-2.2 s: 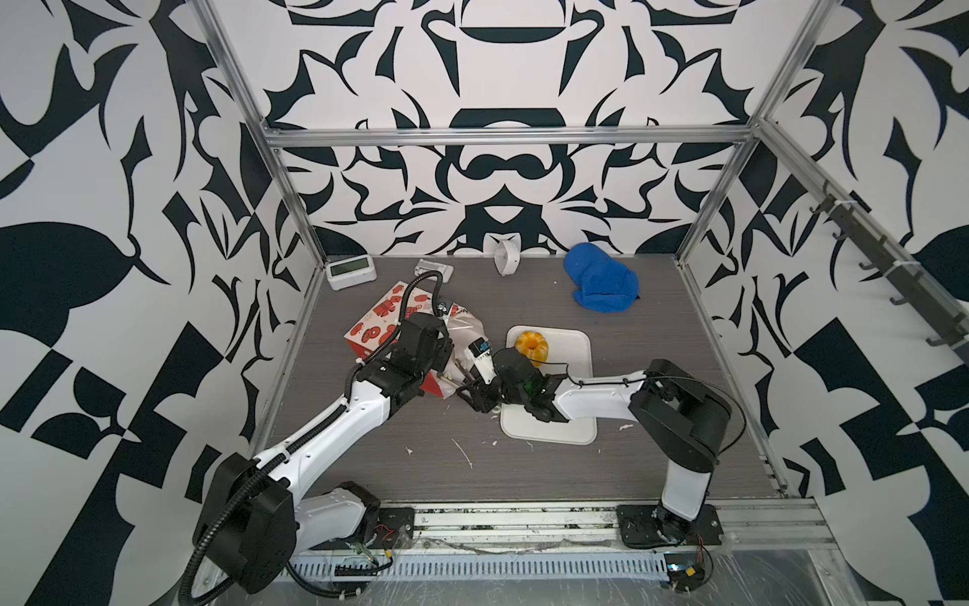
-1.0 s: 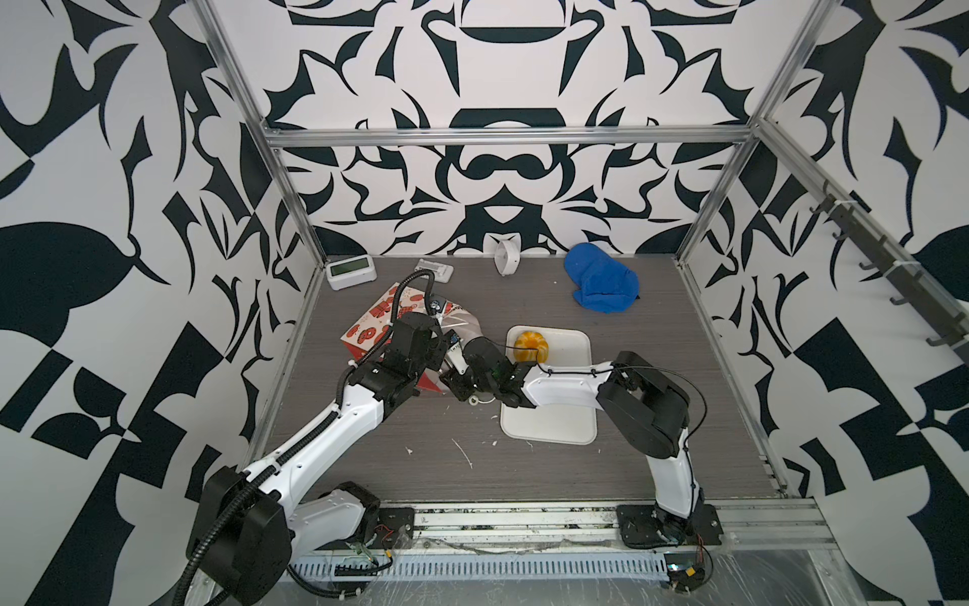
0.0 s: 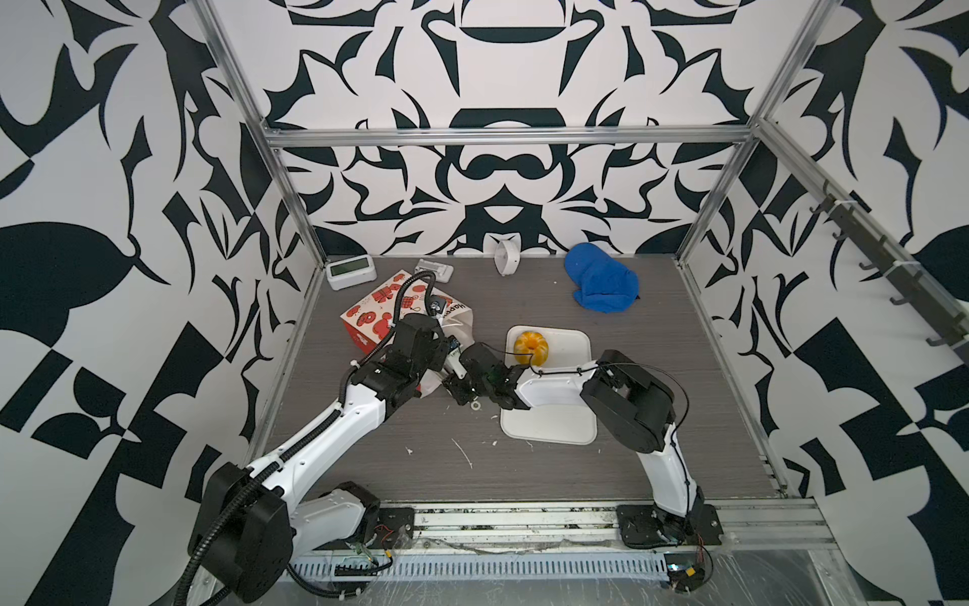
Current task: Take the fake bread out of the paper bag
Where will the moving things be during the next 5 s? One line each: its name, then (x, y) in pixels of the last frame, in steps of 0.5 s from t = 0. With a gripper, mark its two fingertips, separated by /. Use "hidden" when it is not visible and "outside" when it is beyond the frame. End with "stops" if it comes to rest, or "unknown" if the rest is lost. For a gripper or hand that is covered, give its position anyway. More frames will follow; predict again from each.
long ridged baguette: hidden hidden hidden hidden hidden hidden hidden (498, 338) (572, 336) (588, 352) (585, 367)
robot's right gripper: (444, 382)/(453, 375) (441, 384)/(451, 378) (441, 382)/(451, 377) (437, 383)/(442, 380) (447, 381)/(453, 379) (471, 377)/(477, 374) (495, 378)/(501, 375) (549, 396)/(556, 391) (605, 397)/(614, 393) (611, 405)/(621, 401) (601, 421)/(611, 418)

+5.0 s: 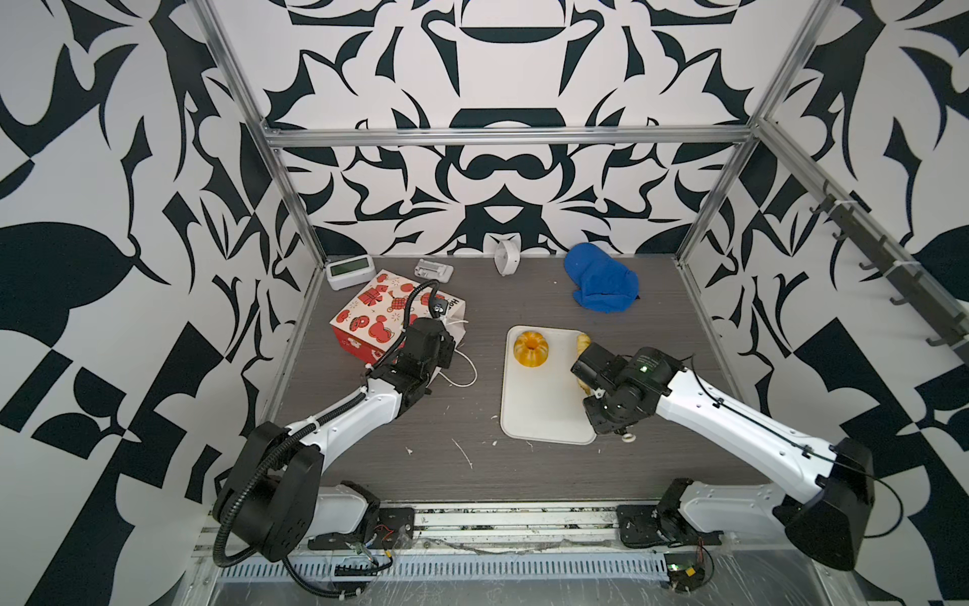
robot's left gripper: (437, 330)/(441, 331) (435, 330)/(439, 331) (435, 330)/(439, 331) (434, 329)/(438, 330) (429, 326)/(433, 327) (428, 325)/(429, 325) stops
robot's right gripper: (600, 422)/(610, 418) (587, 423)/(599, 419) (580, 417)/(596, 413) (517, 393)/(527, 388) (467, 387)/(475, 382) (445, 376)/(452, 371) (441, 380)/(449, 376) (432, 377)/(442, 372) (423, 369)/(433, 365) (417, 367)/(424, 365) (426, 363)/(432, 362)

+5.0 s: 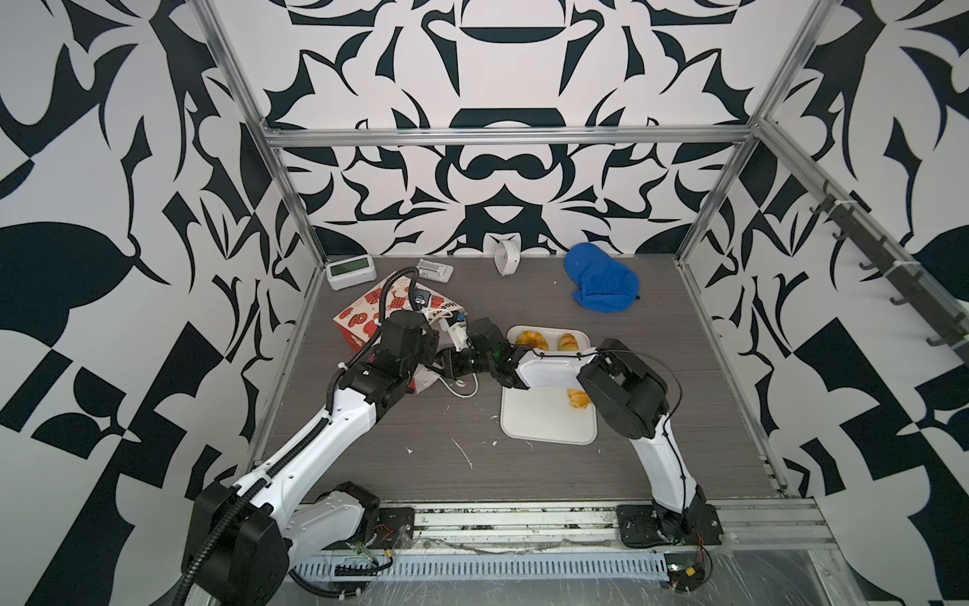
orange triangular pastry: hidden (424, 348) (460, 357) (506, 370) (538, 382) (547, 388) stops
robot's right gripper: (426, 363)/(432, 362) (458, 371)/(464, 370) (505, 389)/(511, 385) (551, 415)/(557, 411) (577, 430)/(585, 428) (582, 439)/(591, 437) (584, 441)/(597, 439) (580, 438)/(594, 435) (583, 429)/(599, 425) (586, 422)/(603, 418) (532, 402)/(545, 396)

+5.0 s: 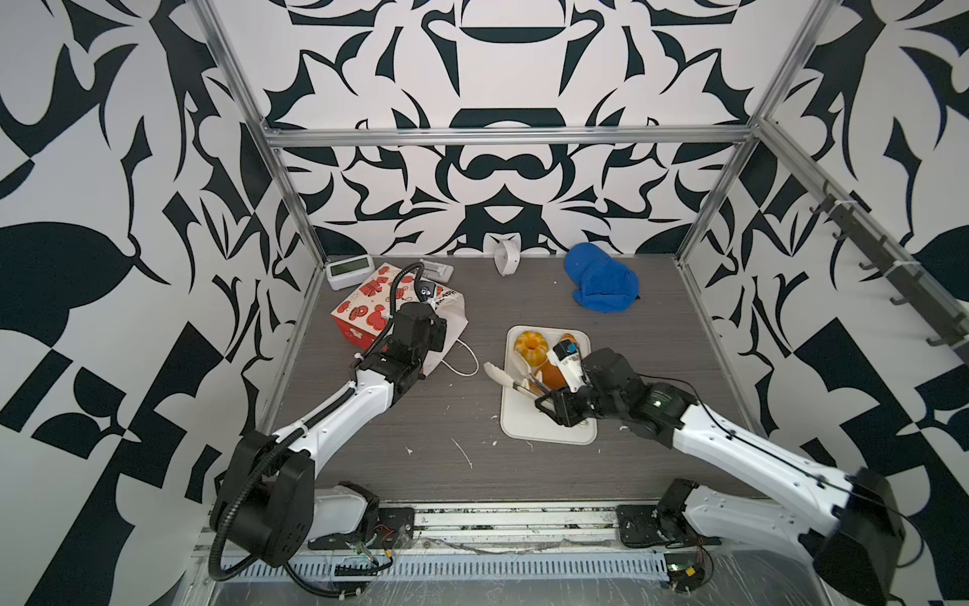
red and white paper bag: (400, 315) (400, 320) (399, 320) (398, 320) (396, 322) (392, 325) (388, 328) (384, 331) stops
robot's right gripper: (537, 404)/(550, 398) (471, 362)/(480, 357) (440, 357)/(448, 352) (435, 354)/(445, 346) (431, 350)/(442, 342) (424, 337)/(435, 330) (417, 343)/(426, 336) (411, 358)/(419, 351) (405, 357)/(411, 352) (412, 355)/(418, 352) (433, 347)/(438, 343)

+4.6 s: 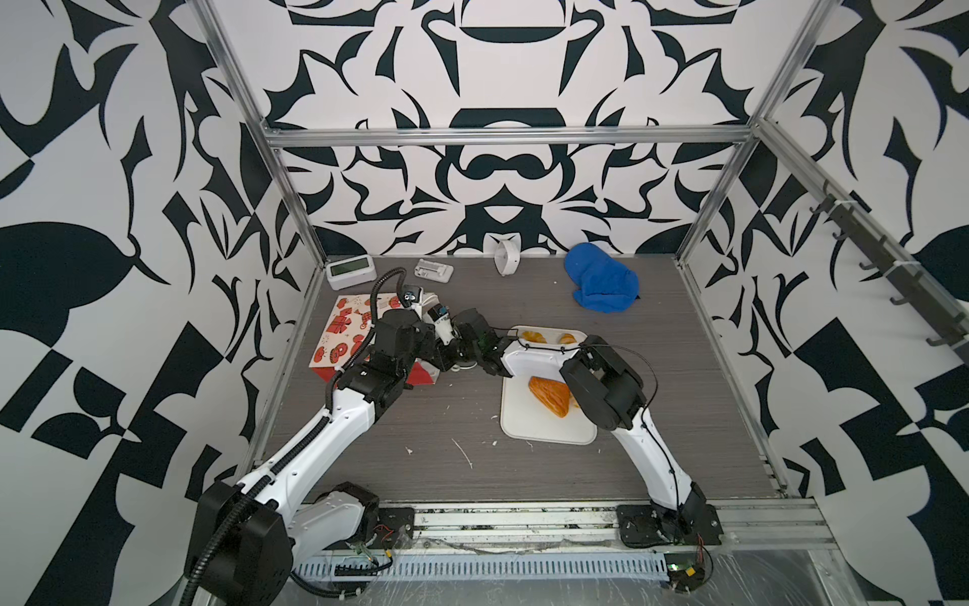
red and white paper bag: (377, 336) (382, 335) (388, 330) (400, 315) (403, 315) (403, 319) (401, 326) stops
robot's left gripper: (420, 319)/(420, 319) (420, 317)/(421, 317) (437, 314)/(437, 314) (442, 312)/(443, 312) (446, 315)/(447, 315) (436, 325)/(437, 325) (430, 335)/(430, 335) stops
robot's right gripper: (418, 354)/(423, 350) (436, 348)/(441, 344) (434, 335)/(440, 331) (454, 332)/(461, 330) (445, 355)/(452, 352) (429, 376)/(435, 374) (430, 389)/(436, 385) (436, 373)/(442, 367) (444, 369)/(450, 363) (445, 365)/(450, 357) (439, 361)/(445, 351)

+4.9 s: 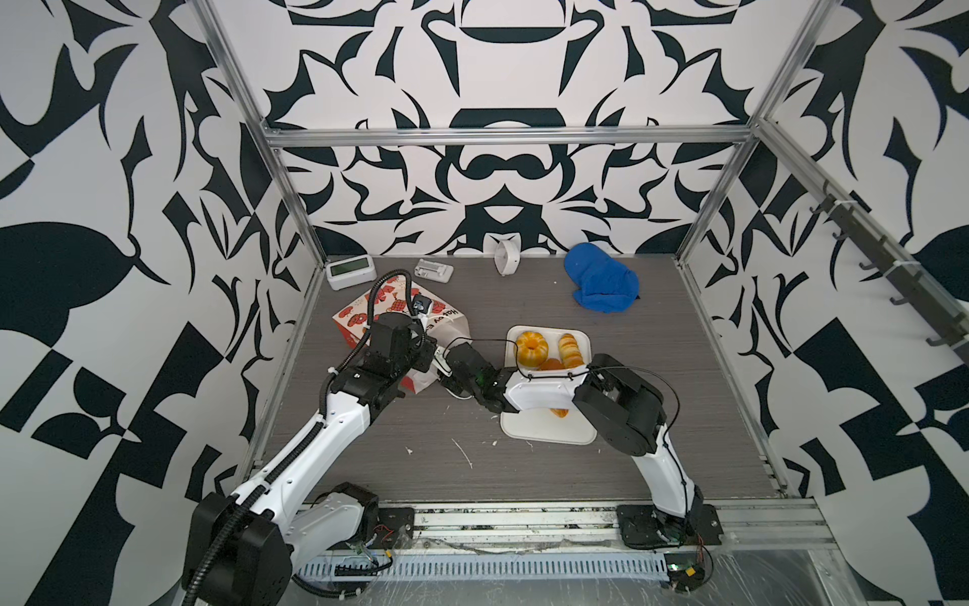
yellow braided bread roll: hidden hidden hidden hidden hidden hidden hidden hidden (457, 333) (488, 338) (516, 344)
robot's right gripper: (439, 362)/(446, 352) (437, 364)/(443, 353) (432, 357)/(439, 345) (428, 355)/(434, 343) (429, 353)/(433, 345) (433, 356)/(437, 348) (445, 361)/(449, 353) (477, 372)/(482, 363) (509, 375)/(513, 367) (544, 389)/(549, 380) (567, 399)/(574, 391)

